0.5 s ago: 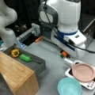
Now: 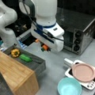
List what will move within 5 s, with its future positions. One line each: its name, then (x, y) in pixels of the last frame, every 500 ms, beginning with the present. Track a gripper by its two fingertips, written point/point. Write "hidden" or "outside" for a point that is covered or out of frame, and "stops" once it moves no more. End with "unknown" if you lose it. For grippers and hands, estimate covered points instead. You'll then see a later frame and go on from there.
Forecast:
orange toy carrot: (45, 48) (38, 51) (32, 55) (27, 58) (28, 60) (30, 62) (31, 64) stops
gripper: (48, 50)/(44, 47) (27, 50)/(23, 48) (26, 54)/(22, 52) (31, 61)/(27, 59) (32, 64)/(27, 62) (33, 64)/(24, 60) (32, 63)/(23, 58) (27, 59)/(22, 52) (26, 55)/(26, 46) (28, 50)/(34, 40) (32, 45)/(41, 37)

